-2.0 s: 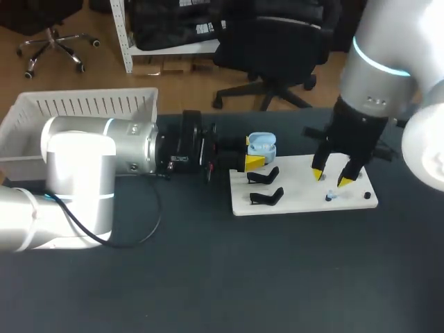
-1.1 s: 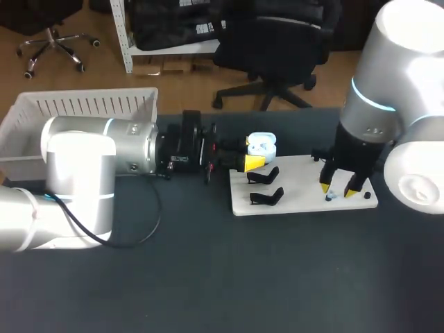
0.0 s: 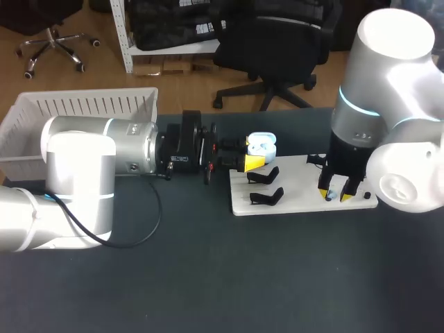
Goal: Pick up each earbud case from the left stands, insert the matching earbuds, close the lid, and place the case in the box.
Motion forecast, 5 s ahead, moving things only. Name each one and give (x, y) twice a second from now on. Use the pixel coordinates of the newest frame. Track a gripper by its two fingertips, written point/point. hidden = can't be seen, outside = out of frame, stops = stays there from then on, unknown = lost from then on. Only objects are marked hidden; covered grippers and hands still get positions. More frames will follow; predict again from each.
light blue earbud: (332, 195) (332, 195) (332, 195) (333, 194) (335, 188) (337, 170) (314, 147) (292, 142) (276, 138) (264, 136) (255, 136)
robot's right gripper: (328, 197)/(342, 200) (329, 197)/(342, 200) (331, 198)/(340, 200) (331, 197)/(339, 199) (331, 192)/(339, 194) (337, 173)/(346, 175) (311, 151)/(320, 152) (282, 145)/(291, 146) (278, 142)/(287, 142) (259, 136)/(268, 134) (252, 138)/(261, 136)

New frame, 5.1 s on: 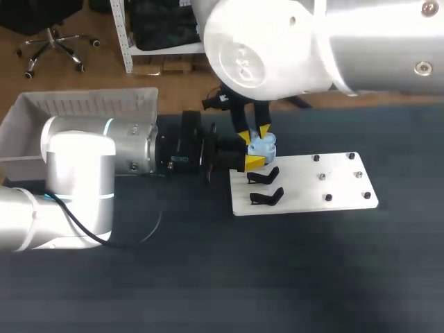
light blue earbud: (255, 137) (257, 137) (255, 136) (255, 139) (257, 140) (258, 141) (258, 141) (258, 141) (257, 142) (256, 144) (256, 146)
robot's right gripper: (253, 139)/(261, 136) (255, 140)/(263, 137) (253, 138)/(261, 135) (253, 141)/(261, 138) (255, 143)/(264, 140) (256, 143)/(264, 141) (256, 145)/(265, 142) (256, 144)/(264, 141) (255, 144)/(263, 141) (255, 146)/(263, 143) (239, 144)/(274, 132)

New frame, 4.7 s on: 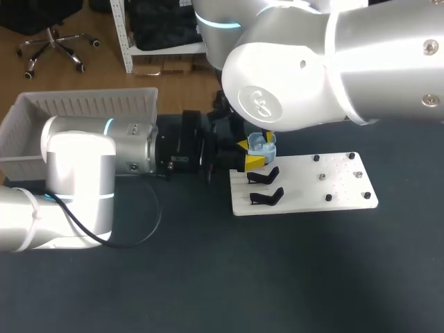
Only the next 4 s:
light blue earbud case: (262, 148) (262, 148) (262, 148) (262, 148) (262, 152) (262, 152) (207, 114) (151, 97) (106, 83)
robot's left gripper: (264, 149)/(264, 158) (264, 149)/(264, 158) (264, 149)/(264, 158) (264, 149)/(264, 158) (264, 149)/(264, 158) (264, 149)/(264, 158) (210, 112)/(211, 121) (135, 81)/(140, 89) (102, 82)/(108, 89)
robot's right gripper: (254, 145)/(263, 142) (241, 135)/(287, 124) (267, 119)/(315, 122) (270, 130)/(316, 133) (266, 142)/(313, 144) (283, 123)/(332, 129) (308, 129)/(357, 141) stops

